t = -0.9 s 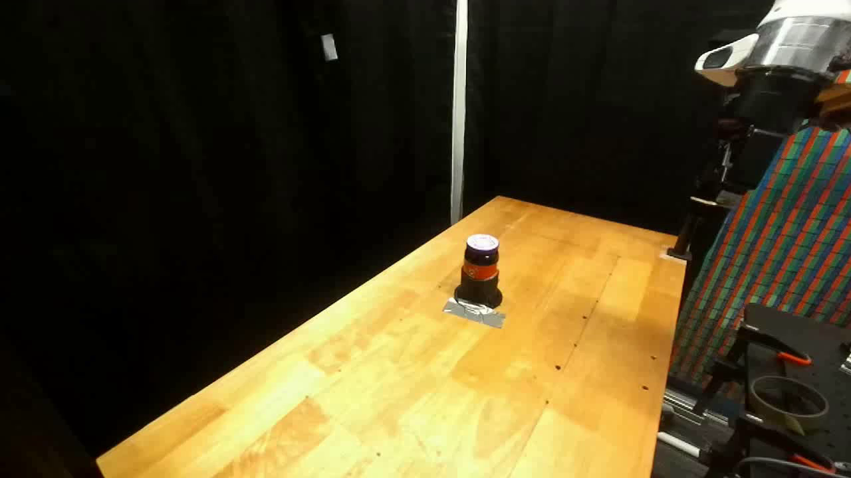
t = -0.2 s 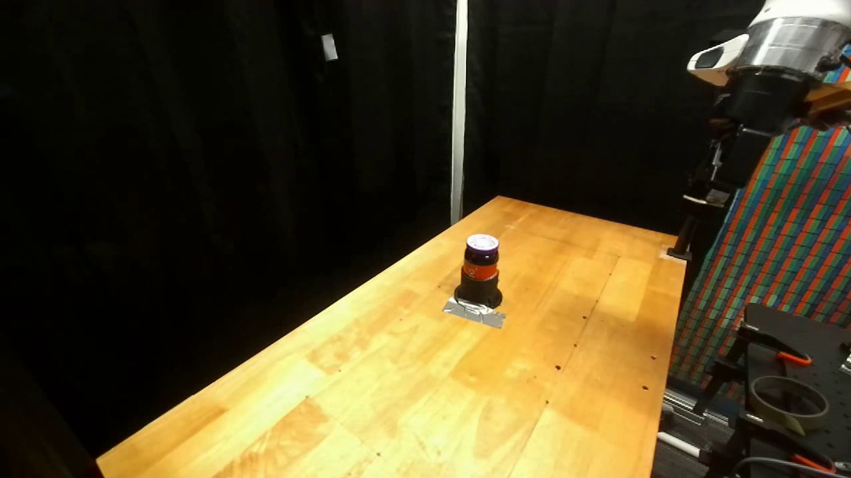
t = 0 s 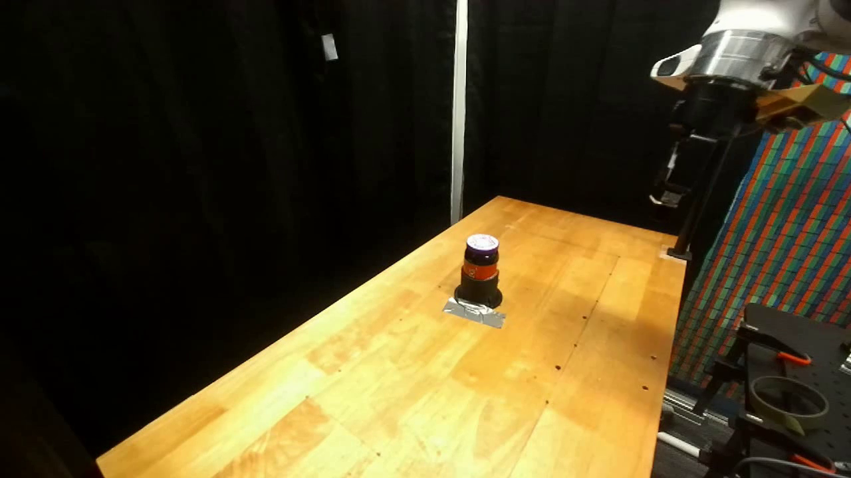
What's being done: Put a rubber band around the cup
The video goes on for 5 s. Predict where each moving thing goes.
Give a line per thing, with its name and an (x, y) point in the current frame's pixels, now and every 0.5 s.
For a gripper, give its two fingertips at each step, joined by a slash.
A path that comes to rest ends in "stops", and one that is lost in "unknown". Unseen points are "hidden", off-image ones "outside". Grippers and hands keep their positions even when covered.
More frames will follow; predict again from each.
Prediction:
rubber band: hidden (565, 244) hidden hidden (460, 263) (466, 263) (478, 253) (483, 257) (485, 258) (488, 256) (496, 255)
gripper: (655, 211)/(661, 219) (573, 217)/(563, 231) (504, 219)/(489, 236) (471, 232)/(456, 249) (473, 236)/(458, 254) (479, 248)/(463, 266) (488, 240)/(471, 258) (511, 247)/(498, 268) (504, 260)/(496, 277) (511, 267)/(508, 271) (523, 229)/(520, 234)

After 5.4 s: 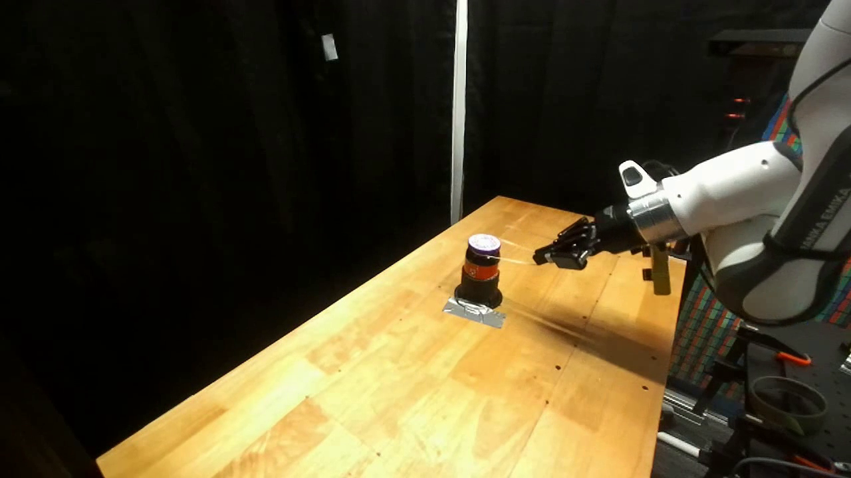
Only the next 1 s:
rubber band: (503, 254) (492, 254) (481, 255)
gripper: (536, 257)/(534, 262) (527, 275)/(526, 282) (554, 280)/(553, 286)

